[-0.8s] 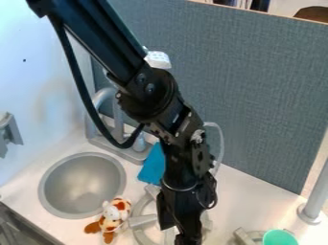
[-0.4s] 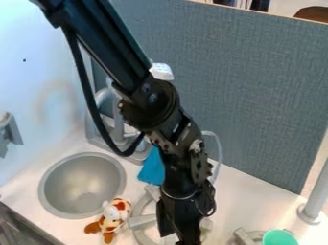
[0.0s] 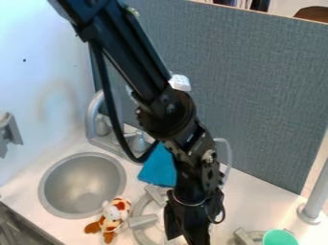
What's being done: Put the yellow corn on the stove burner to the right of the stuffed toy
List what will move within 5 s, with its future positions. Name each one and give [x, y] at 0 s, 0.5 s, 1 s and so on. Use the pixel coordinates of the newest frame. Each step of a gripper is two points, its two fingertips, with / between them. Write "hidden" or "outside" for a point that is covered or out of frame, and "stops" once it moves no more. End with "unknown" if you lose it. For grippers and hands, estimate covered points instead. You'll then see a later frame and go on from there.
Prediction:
yellow toy corn: hidden hidden hidden [210, 243] [190, 227] [164, 205] [160, 206] [161, 212] [162, 216] stops
black robot gripper: [173, 239]/[199, 243] outside outside outside outside [144, 201]/[159, 218] [143, 206]/[161, 225] [142, 213]/[162, 234] [141, 208]/[164, 227] [155, 200]/[177, 223] [189, 212]/[212, 241]

